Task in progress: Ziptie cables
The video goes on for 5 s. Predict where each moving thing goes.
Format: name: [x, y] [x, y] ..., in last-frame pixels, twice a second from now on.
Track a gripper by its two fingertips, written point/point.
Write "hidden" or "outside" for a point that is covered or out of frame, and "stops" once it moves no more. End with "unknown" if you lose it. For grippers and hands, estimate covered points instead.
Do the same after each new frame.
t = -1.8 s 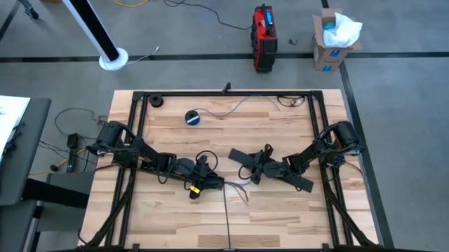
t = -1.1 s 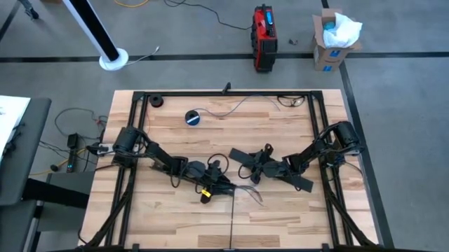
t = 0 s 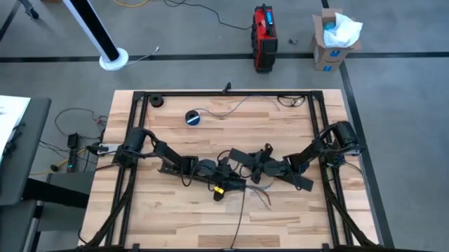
black slotted cable duct: [203, 176] [184, 169] [180, 169] stops
black zip tie: [241, 215] [229, 198] [227, 200] stops
bundle of thin colored wires: [246, 187] [229, 170] [225, 172] stops
left gripper: [238, 188]/[239, 180] [222, 171]/[222, 163] [216, 167]/[217, 161] [215, 167]/[216, 160] [217, 168]/[218, 161] [217, 171]/[219, 163] [217, 173]/[219, 165] [217, 174]/[219, 167] stops

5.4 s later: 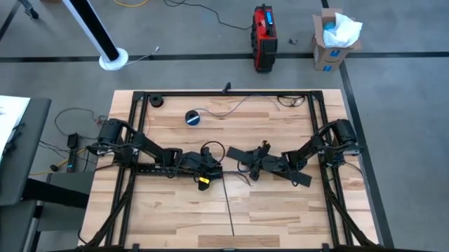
flat black duct cover: [269, 167] [269, 167] [269, 167] [269, 166] [267, 166] [265, 171] [263, 173] [261, 173] [258, 172] [253, 173] [253, 172]
right gripper: [245, 165]/[249, 152] [245, 165]/[249, 152] [245, 165]/[249, 152] [245, 164]/[249, 151] [243, 163]/[247, 151] [241, 169]/[244, 156] [238, 175]/[241, 162] [235, 177]/[237, 164] [233, 178]/[234, 165] [229, 177]/[229, 165] [229, 178]/[229, 165]

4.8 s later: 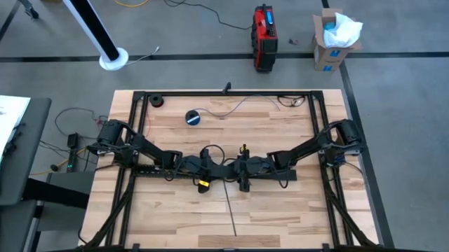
flat black duct cover: [253, 173] [253, 172] [255, 172] [257, 173] [259, 174] [262, 179] [261, 168] [259, 165] [259, 165] [258, 166] [255, 163]
right gripper: [229, 178]/[229, 165] [229, 178]/[229, 166] [230, 178]/[230, 166] [232, 178]/[232, 166] [234, 178]/[234, 167] [239, 188]/[237, 177] [237, 176]/[235, 164] [236, 173]/[234, 161] [235, 173]/[233, 161] [234, 174]/[233, 162] [232, 171]/[232, 158]

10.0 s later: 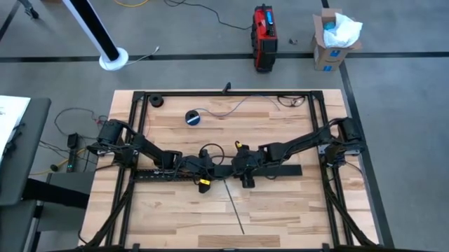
flat black duct cover: [258, 170] [258, 172] [260, 171] [258, 189] [253, 214] [253, 214] [253, 214] [253, 214] [264, 202] [266, 198] [267, 197]
black zip tie: [232, 201] [233, 201] [233, 202] [233, 201] [233, 200] [236, 199] [238, 197] [239, 197] stops
right gripper: [234, 176]/[234, 165] [234, 179]/[234, 167] [235, 179]/[234, 167] [232, 180]/[235, 170] [228, 182]/[236, 175] [231, 179]/[237, 169] [241, 180]/[245, 166] [239, 207]/[248, 194] [238, 194]/[246, 181] [241, 192]/[248, 180] [242, 191]/[249, 179]

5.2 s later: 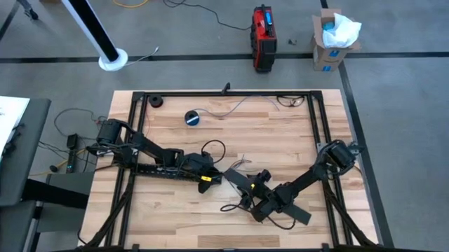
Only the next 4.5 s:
black slotted cable duct: [178, 174] [179, 176] [179, 178] [180, 181] [180, 181] [180, 181] [180, 181] [180, 182] [180, 183] [180, 186]
flat black duct cover: [267, 196] [270, 196] [272, 196] [275, 195] [283, 201] [286, 201] [286, 200] [285, 198] [285, 195] [284, 194]
black zip tie: [241, 195] [246, 192] [250, 189] [255, 185] [257, 183] [257, 183] [257, 183] [257, 185] [258, 188] [258, 190]
bundle of thin colored wires: [224, 172] [225, 173] [226, 175] [227, 176] [227, 175] [227, 175] [227, 176] [228, 178] [228, 180] [228, 183]
left gripper: [216, 181]/[217, 174] [215, 183]/[219, 175] [215, 186]/[220, 177] [214, 189]/[221, 179] [208, 181]/[217, 170] [206, 190]/[214, 174] [213, 196]/[220, 182] [216, 197]/[221, 186] [218, 200]/[222, 189] [218, 205]/[223, 193]
right gripper: [243, 190]/[250, 178] [245, 189]/[252, 177] [247, 188]/[255, 176] [249, 186]/[257, 175] [257, 189]/[266, 178] [259, 189]/[267, 178] [259, 188]/[267, 177] [258, 186]/[266, 175] [257, 184]/[266, 173] [256, 183]/[265, 171]

